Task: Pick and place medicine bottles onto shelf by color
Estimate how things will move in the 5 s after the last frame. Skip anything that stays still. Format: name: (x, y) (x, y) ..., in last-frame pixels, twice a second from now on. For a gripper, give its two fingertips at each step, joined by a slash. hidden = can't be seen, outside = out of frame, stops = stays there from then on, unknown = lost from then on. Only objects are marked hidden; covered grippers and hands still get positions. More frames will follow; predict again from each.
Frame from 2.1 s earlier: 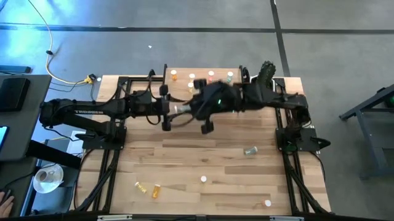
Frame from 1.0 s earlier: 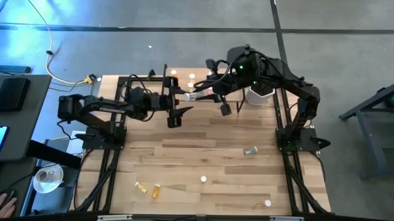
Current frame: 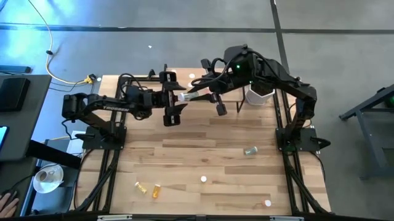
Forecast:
green medicine bottle with white cap: (188, 96) (188, 96) (188, 95) (189, 94) (191, 93) (196, 95) (202, 102) (204, 112) (201, 122) (199, 131) (201, 133)
robot's left gripper: (186, 89)/(187, 103) (189, 88)/(190, 102) (189, 91)/(189, 99) (189, 92)/(190, 98) (193, 88)/(194, 94) (196, 90)/(197, 97) (206, 100)/(206, 106) (208, 109)/(208, 114) (202, 121)/(202, 126) (199, 129)/(199, 134) (202, 131)/(202, 136)
robot's right gripper: (191, 99)/(189, 94) (189, 99)/(188, 94) (190, 100)/(188, 95) (190, 98)/(189, 93) (193, 98)/(191, 87) (203, 97)/(201, 86) (220, 109)/(219, 99) (224, 123)/(223, 114) (218, 133)/(217, 125) (210, 133)/(210, 125) (203, 135)/(203, 127)

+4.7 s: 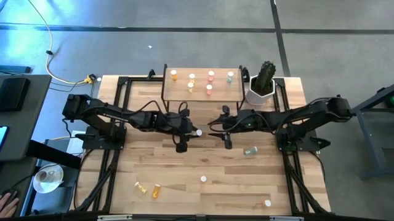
green medicine bottle with white cap: (199, 133) (202, 133) (202, 133) (203, 132) (203, 131) (209, 122) (223, 101) (226, 93) (228, 87) stops
robot's left gripper: (199, 131)/(199, 136) (202, 131)/(202, 136) (204, 131)/(204, 135) (204, 130)/(204, 135) (204, 130)/(204, 136) (203, 122)/(203, 132) (201, 118)/(202, 127) (194, 113)/(195, 122) stops
robot's right gripper: (208, 134)/(207, 125) (202, 136)/(202, 128) (201, 135)/(201, 128) (201, 134)/(201, 129) (201, 134)/(201, 129) (206, 125)/(206, 120) (223, 96)/(225, 92) (231, 81)/(234, 78) (226, 87)/(228, 84) stops

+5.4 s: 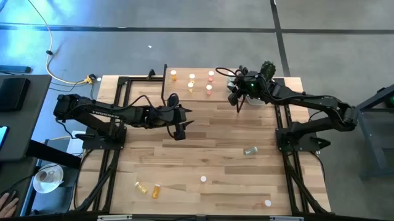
robot's left gripper: (192, 112)/(194, 120) (192, 112)/(194, 121) (192, 112)/(194, 121) (192, 112)/(194, 121) (188, 107)/(190, 116) (183, 100)/(186, 108) (184, 102)/(187, 110) stops
robot's right gripper: (228, 87)/(230, 84) (227, 88)/(231, 83) (227, 87)/(231, 82) (227, 85)/(231, 79) (224, 81)/(228, 75) (218, 87)/(221, 81) (222, 84)/(225, 78) (223, 83)/(226, 77) (221, 86)/(224, 79) stops

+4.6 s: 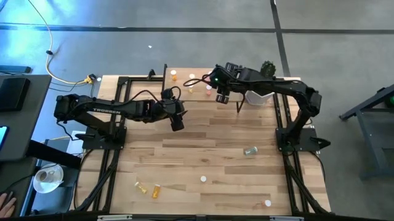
robot's left gripper: (184, 103)/(186, 111) (184, 103)/(186, 111) (184, 103)/(186, 111) (184, 103)/(186, 111) (184, 103)/(186, 111) (178, 102)/(180, 110) (172, 97)/(175, 105) (175, 105)/(178, 113) (177, 111)/(179, 118) stops
robot's right gripper: (220, 86)/(222, 79) (222, 86)/(224, 79) (224, 85)/(226, 78) (227, 85)/(229, 79) (225, 87)/(227, 80) (222, 88)/(224, 81) (229, 89)/(231, 82) (234, 105)/(237, 98) (218, 108)/(221, 102) (206, 109)/(209, 103) (202, 103)/(205, 97)

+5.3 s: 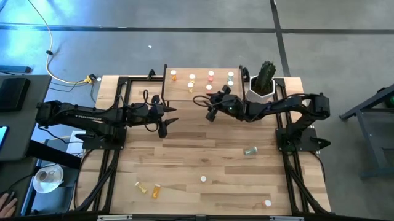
robot's left gripper: (177, 110)/(178, 118) (177, 110)/(178, 118) (176, 111)/(178, 119) (177, 121)/(178, 129) (169, 141)/(169, 149) (157, 164)/(157, 171) (158, 177)/(158, 183) (157, 181)/(157, 188) (154, 184)/(157, 192) (152, 187)/(156, 194) (152, 189)/(156, 195)
robot's right gripper: (203, 100)/(206, 94) (205, 97)/(208, 91) (205, 98)/(209, 93) (210, 114)/(213, 107) (211, 143)/(211, 135) stops

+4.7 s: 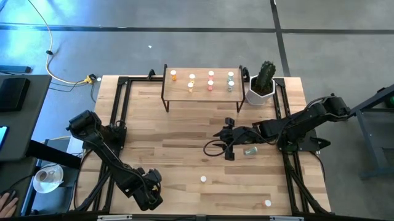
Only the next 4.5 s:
orange medicine bottle with white cap: (156, 191) (156, 191) hidden hidden hidden (171, 144) (170, 129) (170, 117) stops
robot's left gripper: (151, 187)/(156, 194) (152, 189)/(157, 196) (152, 189)/(154, 194) (157, 186)/(159, 190) (170, 171)/(171, 175) (169, 143)/(170, 147) (166, 124)/(167, 127) (172, 118)/(173, 121) stops
robot's right gripper: (213, 144)/(213, 137) (212, 144)/(213, 137) (212, 144)/(213, 137) (212, 144)/(213, 137) (212, 144)/(213, 137) (211, 144)/(211, 136) (204, 134)/(205, 126) (197, 123)/(198, 116) (185, 123)/(186, 115) (172, 124)/(173, 116)

